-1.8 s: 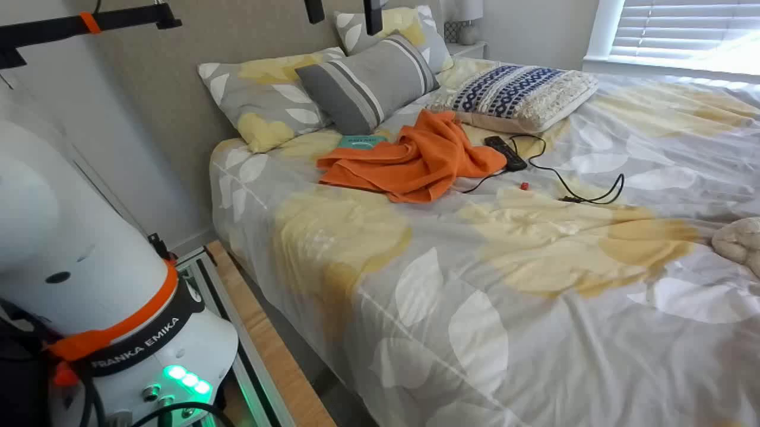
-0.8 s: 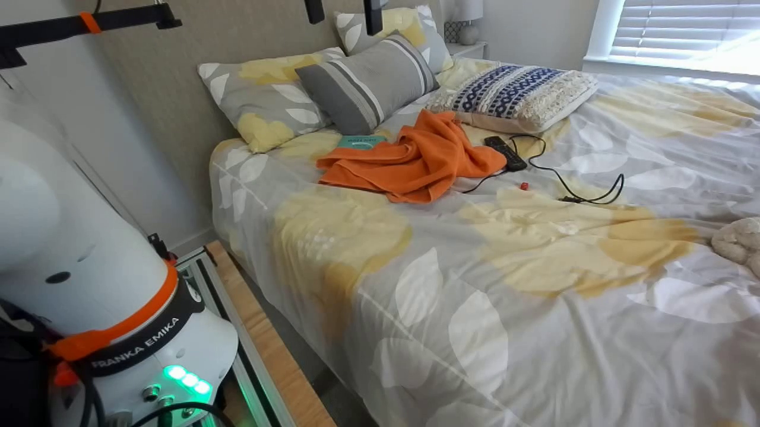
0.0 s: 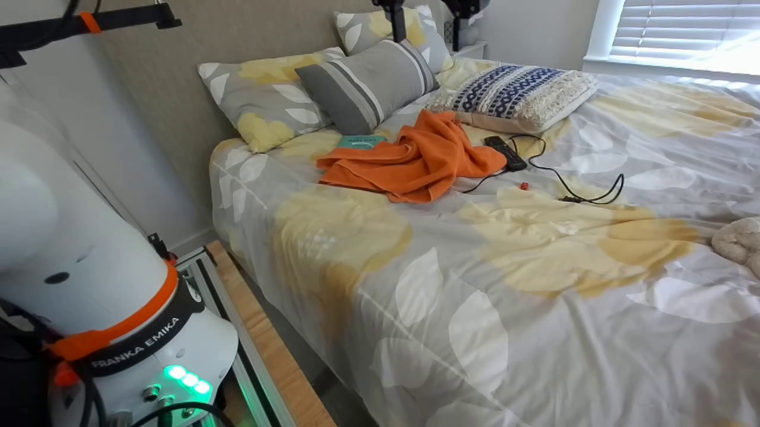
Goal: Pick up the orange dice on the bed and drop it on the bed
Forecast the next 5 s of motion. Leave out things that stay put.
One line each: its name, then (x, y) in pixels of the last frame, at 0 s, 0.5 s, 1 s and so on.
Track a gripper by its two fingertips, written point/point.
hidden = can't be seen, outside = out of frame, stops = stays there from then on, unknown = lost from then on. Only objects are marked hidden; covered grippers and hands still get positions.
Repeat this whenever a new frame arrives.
gripper: (459, 49)/(404, 42) (499, 80)/(449, 74) (508, 110)/(465, 102) (520, 132)/(479, 122) (523, 134)/(482, 124) (521, 134)/(481, 123) (521, 150)/(484, 139) (530, 170)/(496, 159) (542, 180)/(508, 169) (543, 186)/(514, 178) (543, 187)/(519, 181)

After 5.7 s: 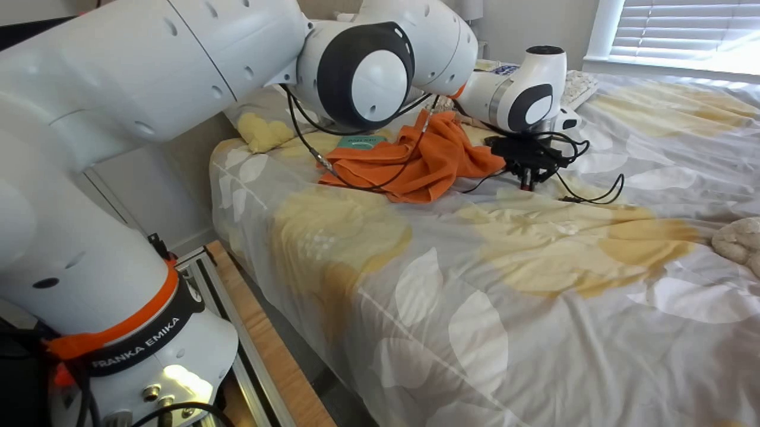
orange dice: (525, 186) (518, 177) (495, 162) (480, 145) (471, 125) (470, 129) hidden hidden hidden hidden (506, 231)
gripper: (531, 190)/(525, 189) (527, 185)/(521, 183) (498, 167)/(492, 165) (487, 149)/(481, 147) (477, 126)/(471, 124) (478, 131)/(473, 130) (505, 88)/(499, 87) (526, 7)/(519, 7) outside outside outside

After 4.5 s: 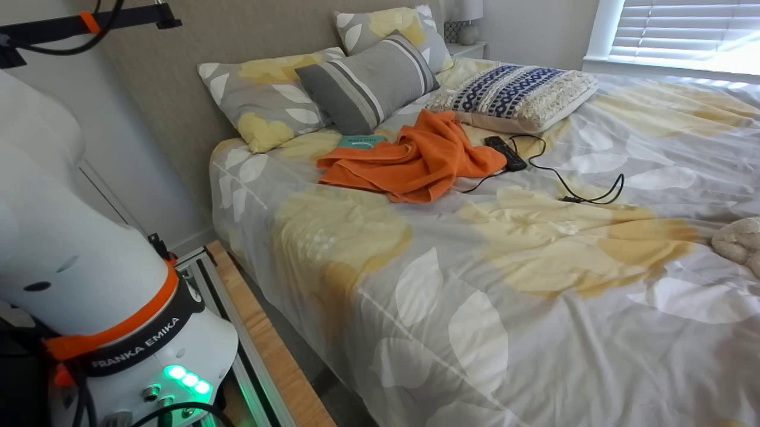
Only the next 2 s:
orange dice: hidden (506, 231) (493, 226) stops

